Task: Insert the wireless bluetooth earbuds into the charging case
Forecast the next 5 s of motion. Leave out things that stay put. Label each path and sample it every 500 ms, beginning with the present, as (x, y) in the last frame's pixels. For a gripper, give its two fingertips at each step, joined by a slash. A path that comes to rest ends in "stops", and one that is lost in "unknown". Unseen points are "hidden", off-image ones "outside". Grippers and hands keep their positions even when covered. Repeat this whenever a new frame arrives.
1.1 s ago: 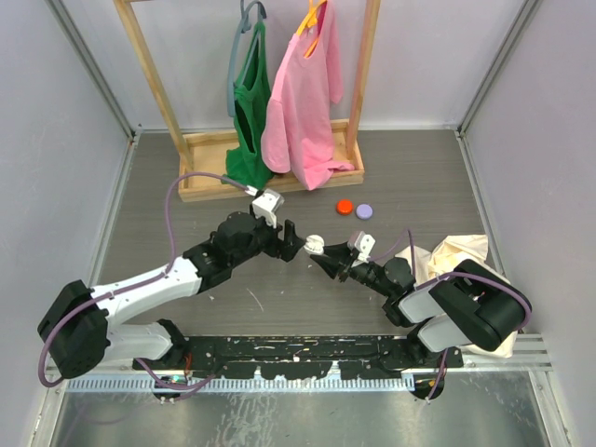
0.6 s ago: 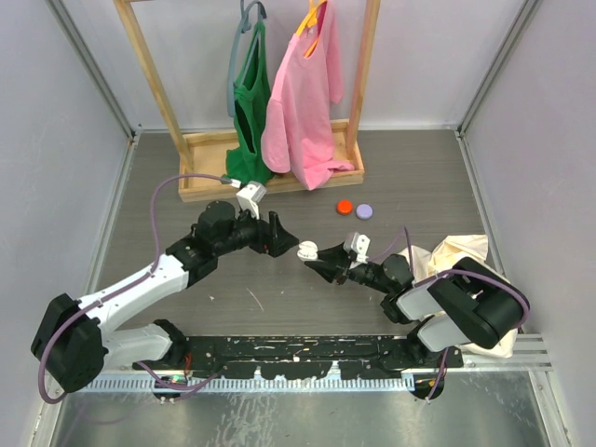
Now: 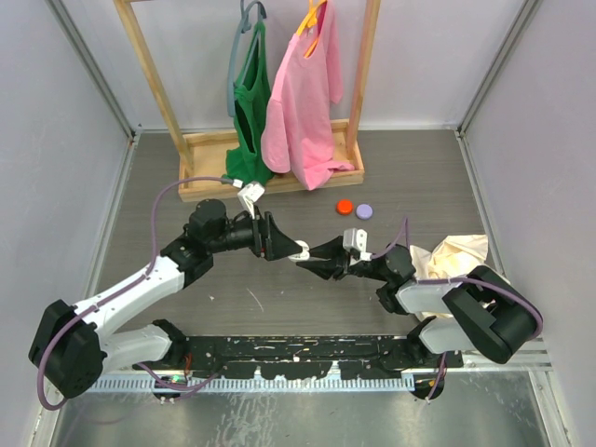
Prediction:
white earbud charging case: (299, 251) (297, 253) (296, 257) (302, 253) (320, 238) (344, 228) (353, 221) stops
robot's left gripper: (290, 240)/(301, 246) (296, 243)/(301, 248) (296, 246)/(299, 251) (273, 239)/(286, 247) (224, 244)/(253, 247) (209, 248)/(240, 248) (209, 248)/(239, 247) (206, 246)/(236, 244) (194, 243)/(224, 237) (172, 254)/(202, 254) (169, 260)/(200, 260)
robot's right gripper: (297, 261)/(298, 252) (295, 262)/(296, 252) (294, 266)/(295, 257) (297, 262)/(299, 254) (323, 240)/(328, 237) (344, 235)/(349, 236) (349, 226)/(356, 228) (358, 232)/(371, 235) (366, 221)/(394, 224) (386, 228)/(418, 231) (397, 229)/(430, 233)

